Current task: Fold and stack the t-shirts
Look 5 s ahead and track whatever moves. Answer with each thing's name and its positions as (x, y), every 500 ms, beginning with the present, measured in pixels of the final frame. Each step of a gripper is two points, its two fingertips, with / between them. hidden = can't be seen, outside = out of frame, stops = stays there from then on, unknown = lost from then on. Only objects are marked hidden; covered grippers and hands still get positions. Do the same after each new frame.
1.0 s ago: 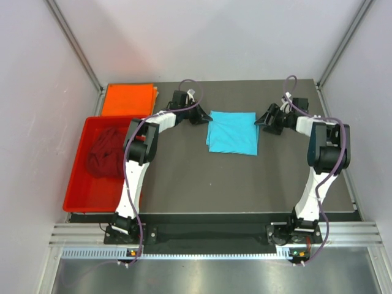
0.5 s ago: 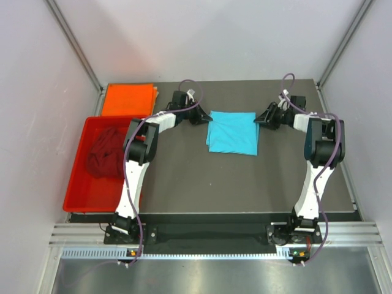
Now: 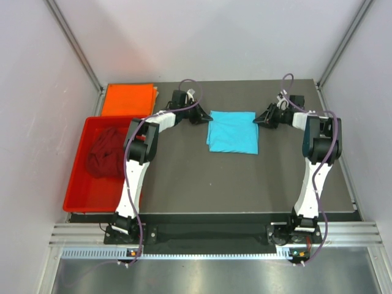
folded turquoise t-shirt: (233, 132) (232, 132) (218, 129) (195, 119) (170, 109) (151, 100) (134, 92) (131, 93) (131, 95) stops
robot's left gripper: (211, 119)/(211, 119) (210, 119)/(210, 119) (196, 115)/(196, 115) (178, 100)/(178, 100) (156, 88)/(156, 88) (136, 76)/(136, 76) (114, 72)/(114, 72) (114, 76)/(114, 76) (102, 79)/(113, 76) (145, 92)/(156, 89) (179, 133)/(195, 135)
robot's right gripper: (254, 122)/(256, 124) (257, 114)/(268, 123) (259, 124)/(272, 132) (258, 123)/(271, 131) (258, 122)/(271, 129) (258, 122)/(271, 129) (258, 121)/(271, 128) (258, 121)/(271, 128) (259, 121)/(272, 129) (258, 121)/(273, 127) (268, 128)/(286, 132)

